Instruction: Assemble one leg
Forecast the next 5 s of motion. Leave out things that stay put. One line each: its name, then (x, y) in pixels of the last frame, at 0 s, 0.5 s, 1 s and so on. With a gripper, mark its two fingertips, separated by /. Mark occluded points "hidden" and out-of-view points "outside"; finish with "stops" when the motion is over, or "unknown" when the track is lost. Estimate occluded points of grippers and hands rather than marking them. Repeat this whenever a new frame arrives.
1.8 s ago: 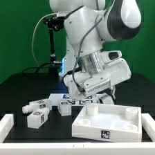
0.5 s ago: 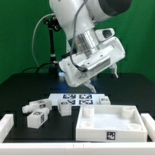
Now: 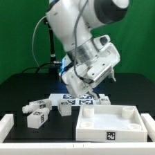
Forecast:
gripper: (112, 84)/(99, 97) (112, 81)/(105, 97) (103, 77)/(96, 92) (98, 68)/(96, 83) (115, 70)/(116, 87) (116, 80)/(118, 98) (113, 77)/(114, 94) (108, 79)/(107, 91) (103, 85)/(101, 96) (98, 92)/(97, 102) (103, 91)/(104, 104)

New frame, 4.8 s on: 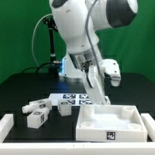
white square tabletop: (110, 123) (110, 123) (110, 123) (110, 123) (110, 123) (102, 126) (112, 127) (117, 132) stops
gripper: (103, 91)/(104, 103) (103, 92)/(103, 104) (95, 98)/(94, 106) (99, 100)/(98, 110) (97, 107)/(97, 118) (97, 110)/(97, 114) (98, 112)/(98, 113) (101, 117)/(102, 118) (101, 117)/(102, 118) (103, 104)/(105, 112) (106, 93)/(106, 104)

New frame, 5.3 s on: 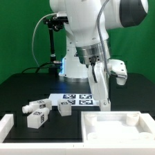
gripper: (106, 93)/(106, 104) (109, 88)/(100, 102) (105, 87)/(104, 100) (106, 88)/(118, 96) (102, 92)/(122, 93) (101, 95)/(123, 92) (94, 97)/(115, 93) (91, 96)/(112, 92) (91, 99)/(112, 97) (95, 102)/(116, 102) (94, 104)/(113, 104)

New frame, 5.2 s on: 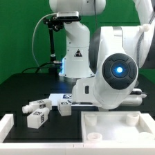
white table leg: (103, 103) (106, 95) (106, 85) (116, 84) (122, 87) (124, 92) (126, 96) (134, 104) (143, 112) (148, 119) (148, 122)
gripper: (97, 104)/(110, 104) (101, 96)/(111, 95) (97, 89)/(107, 87) (112, 81)/(123, 79) (113, 82)/(124, 81) (120, 82)/(132, 82) (123, 87)/(135, 87) (141, 102)/(153, 101) (140, 105)/(152, 105) (143, 110)/(154, 110) (142, 113)/(154, 112)

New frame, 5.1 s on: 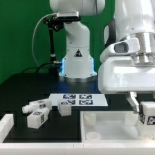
gripper: (142, 113)/(154, 112) (136, 113)/outside (134, 113)/outside (126, 111)/outside (132, 115)/outside (139, 115)/(153, 114) (140, 113)/(154, 115) (141, 113)/(151, 117) (135, 112)/outside (133, 113)/outside (135, 114)/outside

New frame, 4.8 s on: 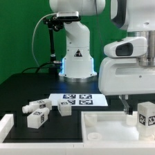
gripper: (132, 114)/outside (141, 113)/(154, 113) (142, 112)/(154, 115) (141, 113)/(149, 116) (136, 113)/outside (136, 114)/outside (139, 115)/outside (142, 113)/outside (143, 113)/(152, 117) (133, 113)/outside (130, 115)/outside

